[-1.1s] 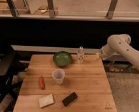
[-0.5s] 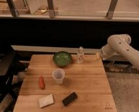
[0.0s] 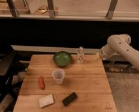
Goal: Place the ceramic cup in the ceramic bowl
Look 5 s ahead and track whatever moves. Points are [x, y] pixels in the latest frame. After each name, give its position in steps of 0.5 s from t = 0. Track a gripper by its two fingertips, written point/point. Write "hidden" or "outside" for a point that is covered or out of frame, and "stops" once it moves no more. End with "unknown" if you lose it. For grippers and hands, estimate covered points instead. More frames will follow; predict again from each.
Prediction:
robot's right gripper: [93, 60]/[103, 59] [93, 60]/[103, 59] [93, 60]/[103, 59] [92, 61]/[102, 60] [77, 62]/[86, 61] [73, 62]/[81, 61] [70, 65]/[78, 63] [65, 68]/[73, 66] [62, 72]/[69, 70] [61, 74]/[66, 72] [63, 73]/[64, 73]

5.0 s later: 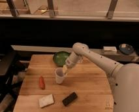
translucent white cup: [60, 75] [59, 65] [61, 49] [62, 50] [62, 50] [63, 51] [63, 53] [62, 54] [64, 55] [65, 55] [65, 55]
robot's right gripper: [63, 73]/[64, 73] [64, 64]/[65, 64] [66, 49]/[67, 49] [66, 48]/[67, 48] [67, 48]/[68, 48] [67, 52]/[68, 52] [66, 54]/[66, 54] [65, 54]/[69, 55] [64, 52]/[74, 54] [64, 51]/[74, 53] [64, 47]/[74, 49]

